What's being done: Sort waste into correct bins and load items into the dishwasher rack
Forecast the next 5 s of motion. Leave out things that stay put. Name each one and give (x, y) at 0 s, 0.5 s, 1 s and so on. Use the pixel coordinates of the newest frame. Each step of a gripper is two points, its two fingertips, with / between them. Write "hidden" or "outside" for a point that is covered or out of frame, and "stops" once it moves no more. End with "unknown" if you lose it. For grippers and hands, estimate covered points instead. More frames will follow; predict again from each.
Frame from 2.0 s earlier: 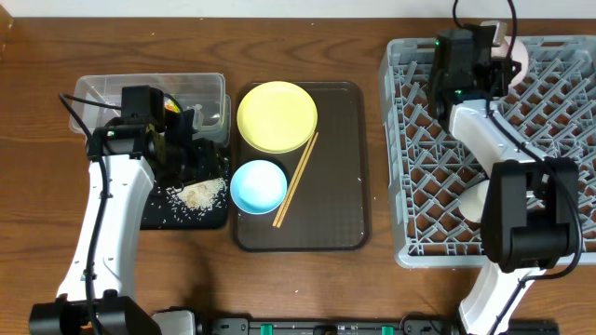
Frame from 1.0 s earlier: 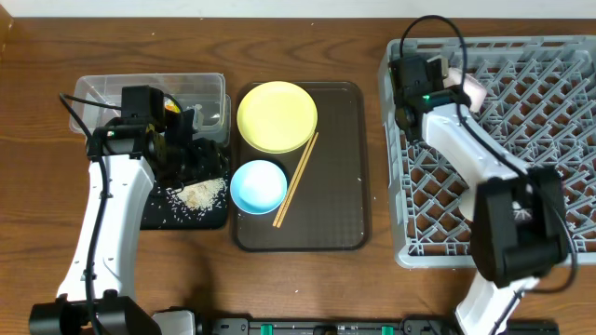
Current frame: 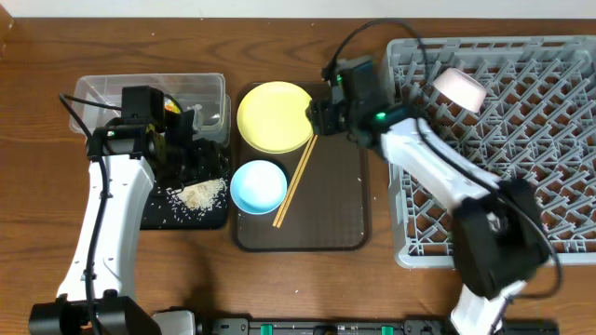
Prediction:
yellow plate: (277, 117) (279, 117) (287, 118) (346, 88) (418, 51) hidden hidden hidden (438, 78) stops
robot's right gripper: (308, 113)/(332, 109) (313, 122)/(322, 123) (323, 115)/(323, 115) (380, 59)/(380, 59) (473, 36)/(473, 36) (499, 30)/(499, 30) (481, 48)/(481, 48) (437, 72)/(466, 63) (360, 111)/(391, 100) (295, 151)/(321, 148) (286, 169)/(305, 168)

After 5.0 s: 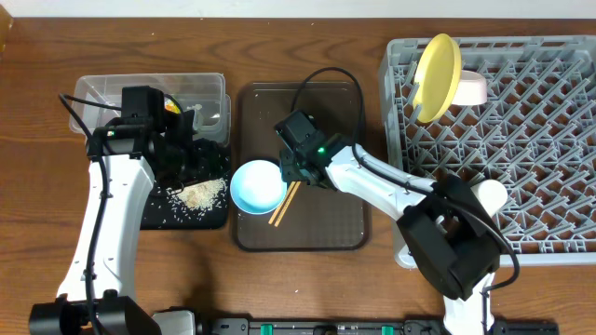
wooden chopstick: (301, 181) (308, 187) (327, 196) (335, 195) (378, 178) (420, 172) (409, 181) stops
wooden chopstick: (295, 179) (295, 179) (295, 179) (295, 179) (295, 179) (295, 179) (295, 179) (295, 179) (295, 179) (303, 182) (327, 186)
robot's right gripper: (286, 168)/(304, 167) (306, 185)/(323, 184) (333, 186)/(336, 186) (333, 188)/(333, 188) (390, 157)/(390, 157) (416, 163)/(420, 163) (412, 164)/(420, 164) (362, 116)/(380, 113) (292, 153)/(311, 151) (301, 173)/(311, 172) (323, 178)/(323, 178)

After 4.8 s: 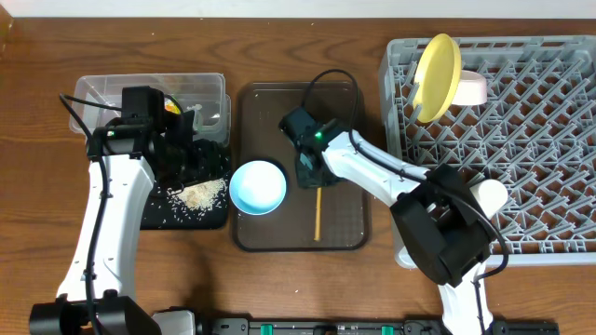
wooden chopstick: (319, 189) (342, 180) (399, 161) (418, 168) (413, 177) stops
light blue bowl: (258, 187) (258, 187) (258, 187) (258, 187) (258, 187) (258, 187) (270, 189) hidden hidden hidden hidden
robot's left gripper: (206, 172)/(229, 167) (206, 172)/(229, 167) (206, 172)/(229, 167) (206, 172)/(229, 167) (200, 174)/(224, 169) (172, 188)/(196, 177) (168, 190)/(195, 178) stops
robot's right gripper: (320, 179)/(323, 179) (342, 165)/(342, 165) (407, 146)/(407, 146) (414, 155)/(420, 154) (383, 136)/(401, 135) (298, 155)/(316, 148) (287, 187)/(287, 187) (357, 125)/(357, 125) (467, 109)/(467, 109) (495, 129)/(495, 129) (550, 128)/(550, 128)

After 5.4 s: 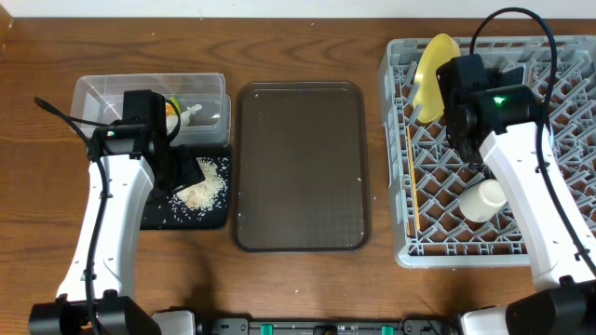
yellow plate: (438, 78) (438, 78) (438, 78) (438, 78) (438, 78) (438, 78) (439, 66) stops
wooden chopstick: (408, 181) (408, 181) (408, 181) (408, 181) (408, 181) (408, 181) (394, 167) (394, 167) (394, 167) hidden hidden
wooden chopstick: (413, 178) (413, 178) (413, 178) (413, 178) (413, 178) (413, 178) (404, 164) (404, 164) (404, 164) (405, 165) (407, 168)
light blue bowl: hidden hidden hidden (461, 156) (460, 158) hidden hidden (417, 177) (417, 177) hidden hidden
white cup: (482, 201) (482, 201) (482, 201) (482, 201) (482, 201) (482, 201) (471, 190) hidden (471, 190) stops
robot's right gripper: (547, 133)/(547, 133) (518, 151)/(518, 151) (494, 152)/(494, 152) (479, 147)/(479, 147) (471, 152)/(471, 152) (461, 165)/(461, 165) (418, 195)/(418, 195) (387, 174)/(387, 174) (377, 188)/(377, 188) (383, 214)/(383, 214) (389, 223)/(389, 223)

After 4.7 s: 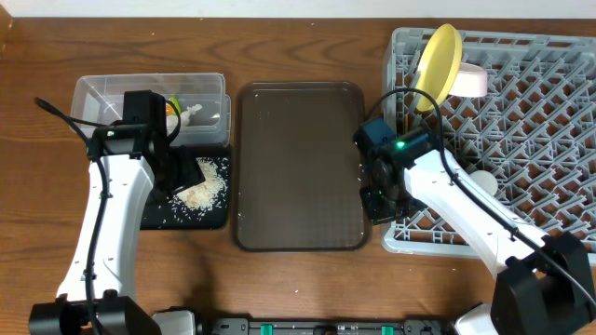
robot's left gripper: (167, 191)/(196, 178) (167, 191)/(196, 178) (166, 191)/(196, 178) (165, 192)/(198, 177) (199, 178)/(236, 172) (198, 205)/(237, 203) (183, 214)/(229, 216) (180, 218)/(227, 220) stops
robot's right gripper: (386, 218)/(386, 218) (390, 225)/(390, 225) (396, 230)/(396, 230) (371, 187)/(377, 186) (401, 142)/(443, 146) (422, 173)/(469, 182) (437, 193)/(489, 197) (437, 218)/(488, 221) (437, 218)/(488, 222) (453, 214)/(509, 219) (449, 184)/(502, 187)

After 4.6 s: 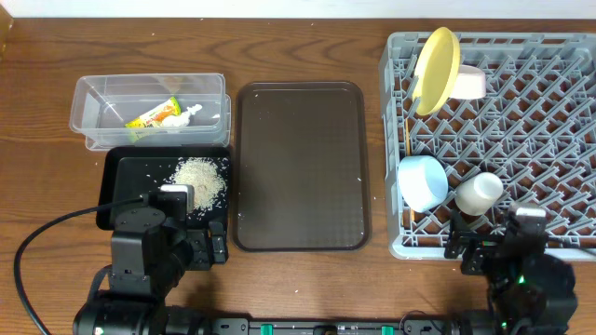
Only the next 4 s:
robot's left gripper: (179, 218)/(227, 220) (179, 218)/(227, 220) (179, 218)/(227, 220) (179, 218)/(227, 220) (179, 218)/(227, 220) (179, 220)/(226, 222) (177, 217)/(224, 219) (176, 187)/(222, 189) (176, 190)/(221, 191)
robot's right gripper: (453, 211)/(509, 216) (446, 184)/(498, 187) (442, 188)/(492, 191) stops

